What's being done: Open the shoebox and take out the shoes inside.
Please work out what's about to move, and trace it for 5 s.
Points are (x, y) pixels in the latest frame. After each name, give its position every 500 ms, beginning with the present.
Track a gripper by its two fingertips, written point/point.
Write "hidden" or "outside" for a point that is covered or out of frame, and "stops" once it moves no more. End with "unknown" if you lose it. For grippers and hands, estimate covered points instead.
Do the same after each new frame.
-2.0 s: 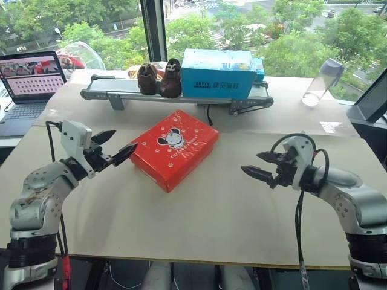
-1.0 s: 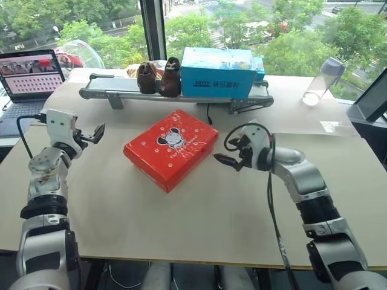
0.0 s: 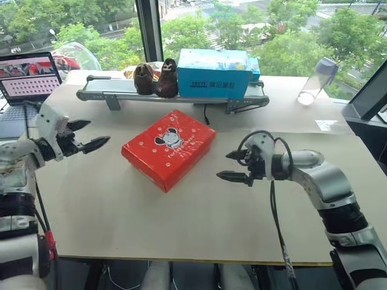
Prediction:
red shoebox with hinged lid: (169, 150) (169, 150) (169, 150) (182, 162) (199, 177) (201, 179) (197, 177) (193, 174) (178, 166) (164, 162) (158, 170)
left gripper: (91, 121)/(111, 137) (105, 121)/(111, 126) (126, 140)/(129, 142) (147, 152)/(148, 154) (164, 170)/(165, 173) (162, 166)/(163, 174) (142, 150)/(143, 168) (127, 137)/(128, 172) (110, 129)/(115, 165) (88, 128)/(101, 168) (87, 143)/(102, 182)
right gripper: (226, 156)/(216, 175) (230, 158)/(227, 163) (220, 165)/(217, 167) (222, 168)/(220, 171) (230, 177)/(228, 179) (233, 177)/(232, 179) (241, 173)/(240, 175) (230, 175)/(229, 177) (191, 146)/(191, 148) (145, 116)/(144, 118) (146, 123)/(147, 132)

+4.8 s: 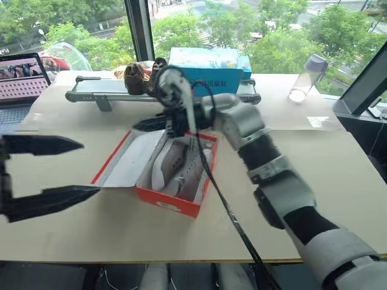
red shoebox with hinged lid: (159, 170) (156, 169) (154, 169) (154, 169) (152, 169) (151, 169) (147, 169) (145, 170) (151, 168) stops
grey-brown sneaker with white sole: (165, 165) (165, 165) (165, 165) (164, 165) (162, 165) (159, 165) (155, 166) (154, 165) (191, 122) (231, 94) (248, 129)
grey-brown sneaker with white sole: (190, 178) (190, 178) (190, 178) (189, 178) (186, 178) (183, 178) (178, 179) (178, 179) (185, 178) stops
left gripper: (84, 146)/(101, 189) (91, 139)/(104, 170) (86, 137)/(101, 163) (79, 137)/(95, 164) (80, 137)/(96, 163) (81, 136)/(97, 163) (79, 137)/(96, 163) (83, 137)/(99, 164) (98, 133)/(110, 159) (115, 131)/(124, 157) (121, 135)/(129, 160)
right gripper: (134, 126)/(133, 127) (166, 118)/(169, 138) (177, 135)/(183, 158) (173, 151)/(179, 171) (169, 152)/(176, 172) (166, 154)/(173, 173) (160, 154)/(166, 169) (160, 152)/(164, 159) (198, 112)/(199, 117) (240, 89)/(240, 92) (259, 119)/(258, 121)

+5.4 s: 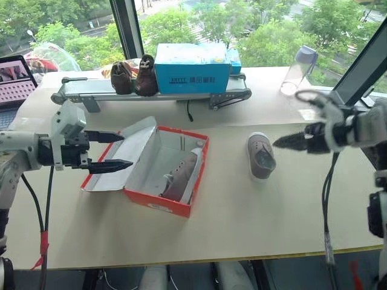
grey-brown sneaker with white sole: (184, 177) (184, 177) (184, 177) (184, 177) (184, 176) (184, 168) (191, 134) (228, 102) (250, 125) (227, 126) (223, 140)
left gripper: (125, 138)/(134, 163) (125, 135)/(134, 160) (123, 139)/(134, 164) (116, 142)/(128, 167) (113, 142)/(125, 166) (112, 140)/(125, 165) (121, 136)/(134, 160) (134, 130)/(144, 154) (137, 135)/(146, 159) (131, 137)/(142, 161) (128, 136)/(140, 161)
right gripper: (273, 143)/(273, 145) (225, 151)/(233, 176) (168, 154)/(182, 181) (157, 169)/(173, 189) (165, 178)/(177, 190) (173, 179)/(178, 185) (177, 153)/(180, 158) (209, 124)/(212, 128) (232, 148)/(236, 152) (213, 149)/(217, 153) (209, 157)/(219, 166)

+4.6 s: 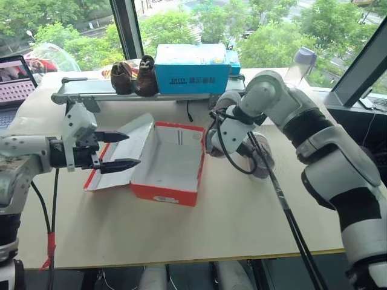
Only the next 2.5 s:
red shoebox with hinged lid: (154, 161) (154, 161) (154, 161) (156, 161) (159, 161) (161, 161)
grey-brown sneaker with white sole: (223, 124) (223, 144) (227, 153) (232, 155) stops
left gripper: (129, 137)/(141, 161) (128, 136)/(140, 161) (130, 137)/(141, 162) (131, 131)/(142, 154) (119, 147)/(138, 161) (104, 173)/(132, 178)
right gripper: (210, 148)/(213, 152) (209, 159)/(220, 170) (215, 132)/(229, 155) (260, 106)/(253, 124) (292, 129)/(269, 137) (299, 163)/(272, 169)

